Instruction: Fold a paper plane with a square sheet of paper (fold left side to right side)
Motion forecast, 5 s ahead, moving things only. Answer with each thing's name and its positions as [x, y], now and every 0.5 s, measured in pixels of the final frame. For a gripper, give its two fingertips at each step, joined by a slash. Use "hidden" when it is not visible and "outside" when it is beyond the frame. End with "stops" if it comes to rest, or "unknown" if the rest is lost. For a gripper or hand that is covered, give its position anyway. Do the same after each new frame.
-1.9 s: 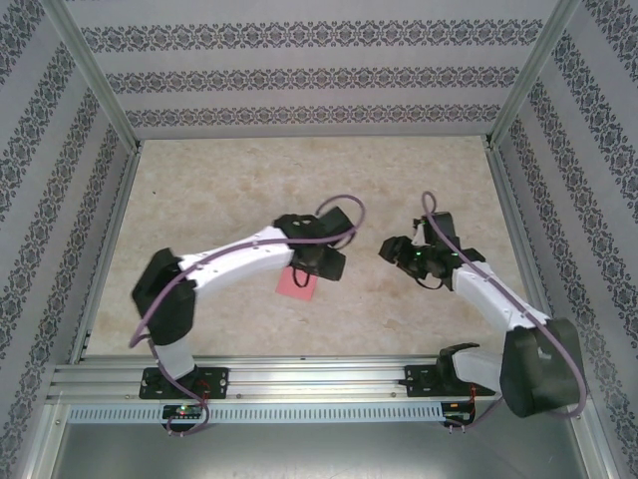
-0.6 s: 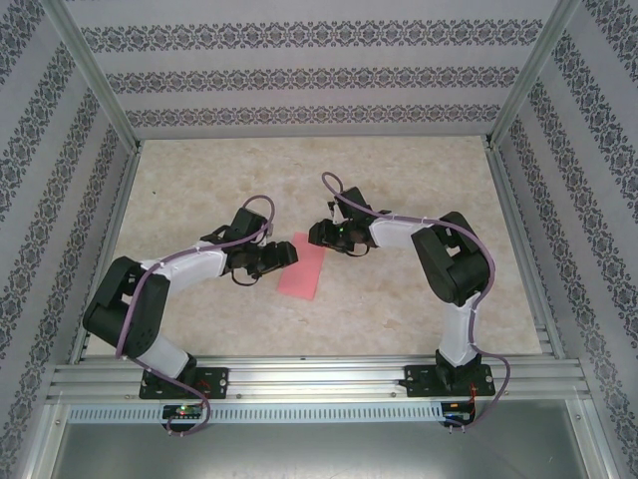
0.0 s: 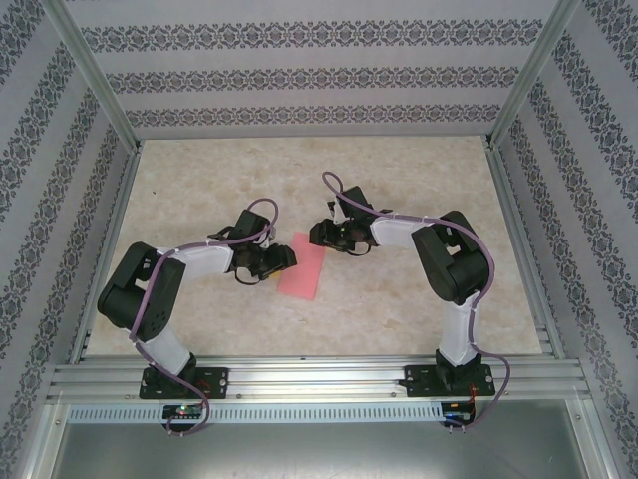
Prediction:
pink paper sheet: [301, 265] [303, 265] [306, 267] [311, 270] [313, 269] stops
robot's left gripper: [281, 271]/[295, 264] [288, 266]/[297, 261] [292, 261]/[293, 261] [299, 269]/[299, 269] [299, 268]/[300, 268] [299, 268]/[300, 268] [299, 268]/[300, 268] [278, 263]/[290, 255] [298, 249]/[305, 245] [310, 249]/[316, 246] [311, 249]/[316, 247]
robot's right gripper: [311, 241]/[322, 245] [311, 241]/[322, 245] [311, 241]/[324, 244] [319, 269]/[334, 265] [294, 309]/[309, 291] [291, 302]/[302, 287] [297, 291]/[297, 291] [298, 292]/[298, 291] [301, 294]/[302, 294] [303, 294]/[303, 294] [308, 288]/[308, 288]

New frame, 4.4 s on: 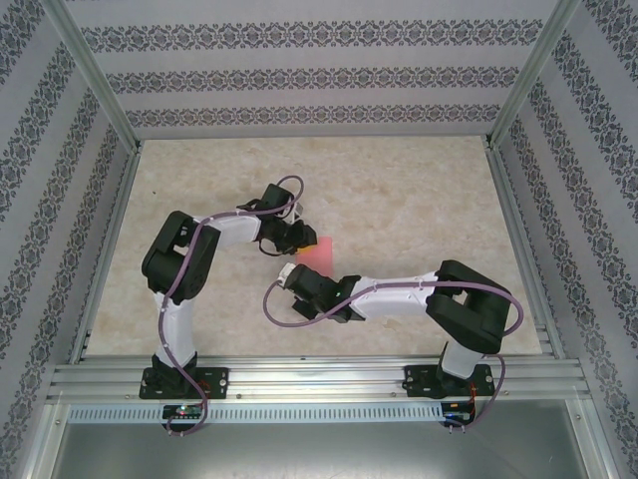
robot's right gripper: [302, 294]/[302, 294] [306, 290]/[306, 290] [317, 283]/[317, 283] [321, 277]/[321, 277] [325, 277]/[325, 277] stops

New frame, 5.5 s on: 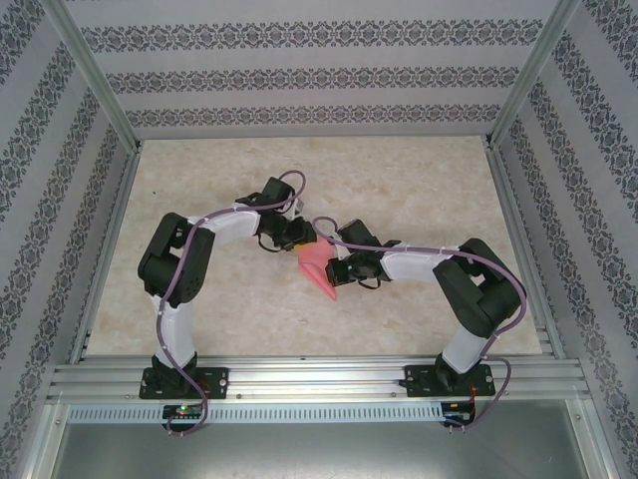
robot's left gripper: [306, 245]/[314, 242] [308, 256]/[313, 253] [315, 267]/[320, 265] [312, 270]/[316, 268] [309, 273]/[314, 271] stops
robot's right gripper: [329, 276]/[329, 276] [328, 275]/[328, 275] [328, 275]/[328, 275] [328, 275]/[328, 275] [328, 274]/[328, 274] [330, 262]/[338, 260] [317, 284]/[323, 285] [320, 291]/[326, 292] [322, 295]/[327, 296] [334, 305]/[338, 306] [324, 286]/[328, 287]

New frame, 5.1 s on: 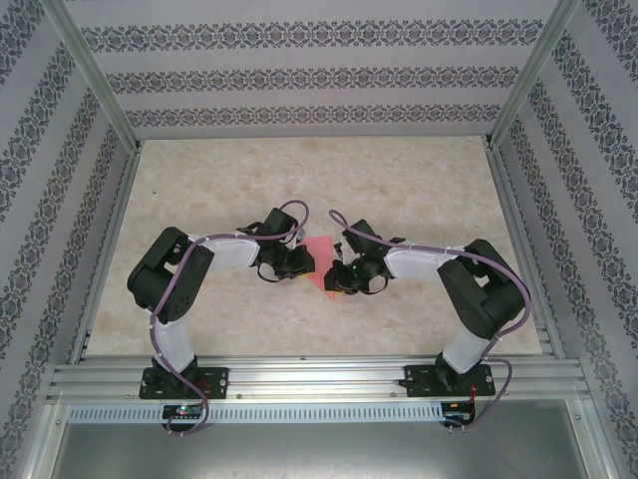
robot's left gripper: [310, 273]/[313, 272] [308, 272]/[313, 271] [318, 282]/[321, 281] [322, 282]/[325, 281] [320, 283]/[323, 282] [317, 281]/[320, 279] [302, 267]/[306, 266] [279, 253]/[288, 249] [279, 267]/[292, 259] [288, 275]/[302, 266] [296, 272]/[309, 264]
robot's right gripper: [325, 290]/[329, 291] [330, 294]/[330, 294] [329, 294]/[330, 294] [330, 294]/[330, 294] [330, 294]/[330, 294] [329, 294]/[329, 294] [328, 294]/[328, 294] [327, 293]/[328, 294] [325, 273]/[330, 274] [325, 274]/[329, 274] [330, 276]/[335, 276]

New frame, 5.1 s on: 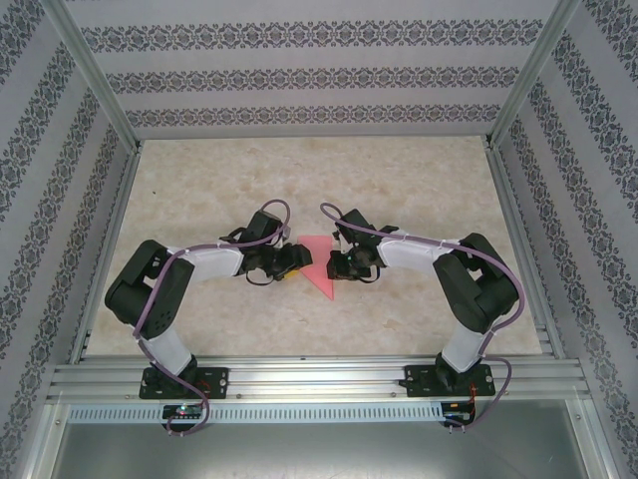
robot's right gripper: [330, 276]/[335, 276] [331, 277]/[336, 277] [331, 277]/[336, 277] [325, 269]/[331, 269] [318, 264]/[331, 265] [318, 271]/[329, 271] [325, 272]/[325, 272] [327, 272]/[327, 272] [326, 272]/[330, 272] [325, 271]/[333, 271] [318, 289]/[328, 285]

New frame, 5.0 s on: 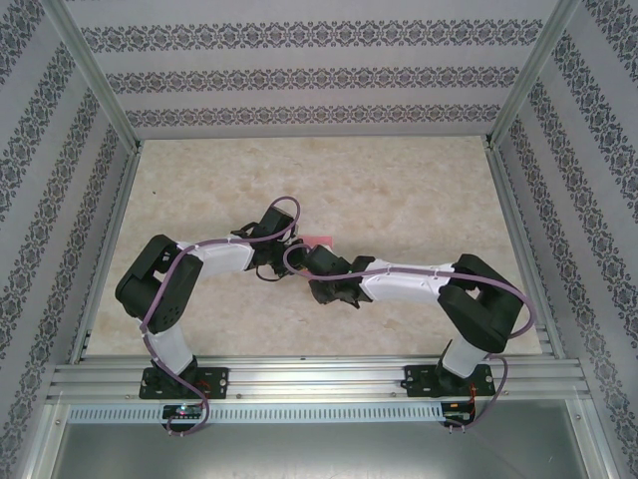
robot's left gripper: [309, 266]/[312, 264] [310, 265]/[312, 264] [310, 265]/[312, 263] [308, 267]/[311, 265] [310, 265]/[313, 263] [310, 265]/[313, 263] [310, 265]/[313, 263] [310, 264]/[313, 263] [311, 263]/[313, 262] [311, 263]/[313, 261] [307, 254]/[318, 248]

